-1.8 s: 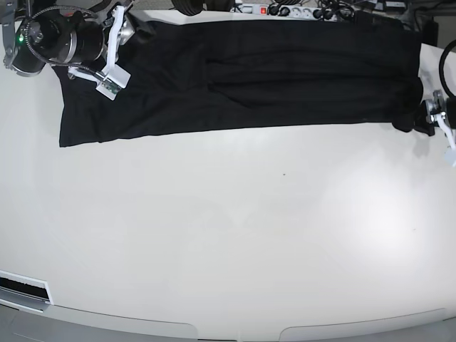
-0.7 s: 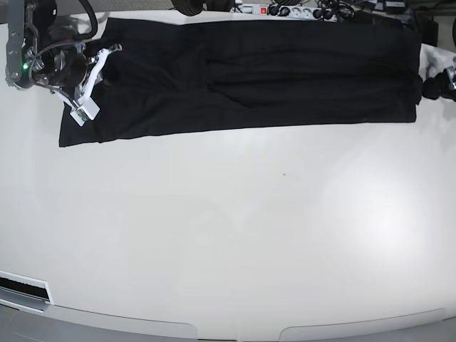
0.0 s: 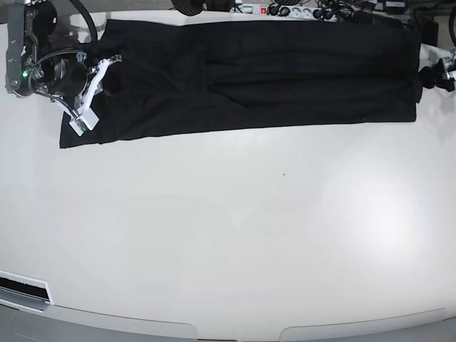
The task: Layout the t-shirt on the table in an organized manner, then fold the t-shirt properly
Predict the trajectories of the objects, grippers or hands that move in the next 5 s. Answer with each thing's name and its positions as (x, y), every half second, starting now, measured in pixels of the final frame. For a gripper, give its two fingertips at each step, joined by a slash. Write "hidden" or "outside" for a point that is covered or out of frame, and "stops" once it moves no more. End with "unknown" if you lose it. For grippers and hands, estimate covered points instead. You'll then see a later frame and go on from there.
black t-shirt: (235, 78) (236, 77) (252, 82) (285, 92) (289, 94) (269, 92) (258, 90) (254, 90) stops
robot's left gripper: (436, 78)/(424, 82) (408, 70)/(396, 71) (409, 70)/(408, 70) (455, 105)/(455, 105) (445, 119)/(445, 119) (385, 101)/(384, 100) (357, 102)/(356, 102) (347, 104)/(337, 98) (359, 133)/(359, 133) (375, 139)/(375, 139) (340, 131)/(340, 131)
robot's right gripper: (123, 90)/(122, 90) (122, 92)/(122, 92) (122, 92)/(122, 93) (127, 115)/(126, 115) (127, 114)/(126, 115) (128, 114)/(127, 114) (139, 113)/(138, 114) stops

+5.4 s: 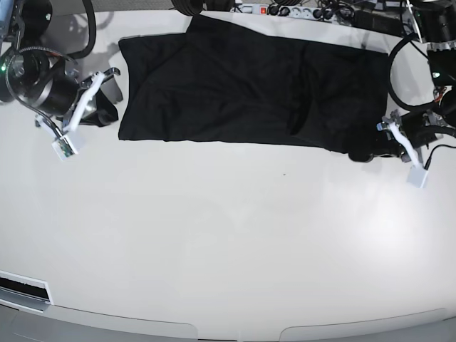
black t-shirt: (253, 90) (253, 90) (253, 90) (253, 90) (249, 89) (219, 92) (185, 100) (193, 102) (238, 88) (263, 82) (271, 81)
robot's left gripper: (360, 155)/(360, 155) (383, 139)/(382, 139) (384, 137)/(384, 137) (384, 138)/(384, 138) (384, 139)/(384, 139) (384, 139)/(384, 139) (384, 138)/(384, 138) (382, 138)/(382, 138) (381, 138)/(381, 138) (381, 139)/(381, 139) (388, 147)/(388, 147)
robot's right gripper: (121, 118)/(115, 122) (128, 87)/(108, 92) (167, 83)/(151, 84) (166, 91)/(152, 92) (176, 91)/(163, 92) (123, 101)/(120, 102) (84, 124)/(80, 126) (144, 109)/(139, 113) (274, 64)/(271, 70) (322, 76)/(319, 82) (362, 97)/(342, 151)

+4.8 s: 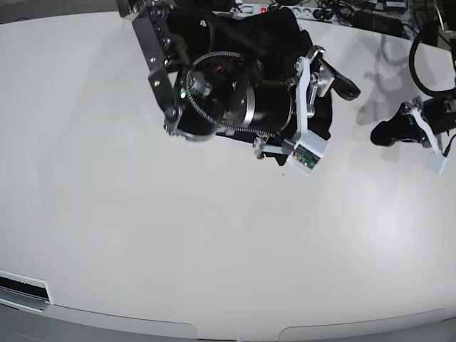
black t-shirt: (272, 81) (270, 81) (270, 81) (270, 81) (268, 81) (269, 83) (282, 88) (296, 92) (298, 91) (305, 88) (311, 86)
robot's left gripper: (382, 141)/(382, 141) (394, 144)/(393, 144) (388, 143)/(388, 143) (331, 123)/(319, 110) (303, 110)/(303, 110) (332, 122)/(331, 122) (366, 114)/(366, 114) (381, 105)/(380, 105) (383, 96)/(383, 95) (401, 79)/(401, 79) (412, 103)/(394, 95)
robot's right gripper: (358, 90)/(334, 133) (313, 102)/(286, 146) (313, 99)/(283, 140) (251, 121)/(219, 157) (226, 150)/(190, 184) (231, 154)/(196, 188) (260, 127)/(233, 171) (256, 128)/(255, 129) (255, 110)/(255, 111) (261, 109)/(260, 110) (255, 121)/(254, 122)

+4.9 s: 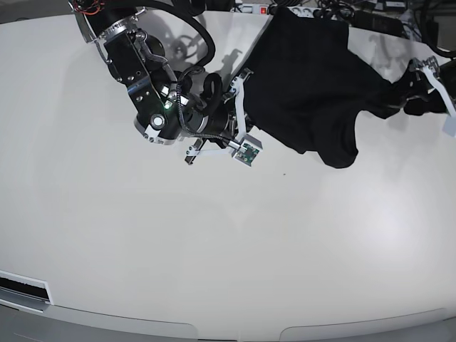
black t-shirt: (311, 86) (311, 86) (311, 86) (306, 89) (282, 105) (268, 115) (270, 115) (272, 113) (273, 113) (273, 113) (273, 108)
robot's left gripper: (413, 108)/(395, 100) (391, 92)/(391, 92) (396, 77)/(396, 77) (369, 80)/(368, 80) (320, 153)/(320, 153) (354, 187)/(353, 187) (433, 160)/(433, 160) (419, 150)/(419, 150) (366, 150)/(366, 150) (276, 156)/(275, 156) (301, 151)/(301, 151)
robot's right gripper: (257, 121)/(256, 122) (238, 138)/(237, 138) (234, 132)/(233, 133) (235, 137)/(235, 138) (187, 152)/(186, 152) (168, 130)/(168, 130) (196, 102)/(195, 103) (228, 61)/(227, 62) (254, 88)/(253, 89) (243, 76)/(242, 77) (233, 69)/(232, 70)

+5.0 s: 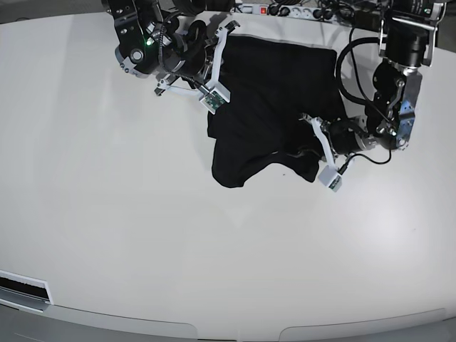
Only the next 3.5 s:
robot's left gripper: (301, 151)/(301, 151) (330, 223)/(330, 222) (363, 126)/(362, 126) (388, 77)/(388, 77) outside outside outside outside
robot's right gripper: (233, 69)/(232, 70) (245, 74)/(244, 75) (268, 77)/(267, 78) (139, 81)/(138, 82) (88, 9)/(87, 10) outside outside outside

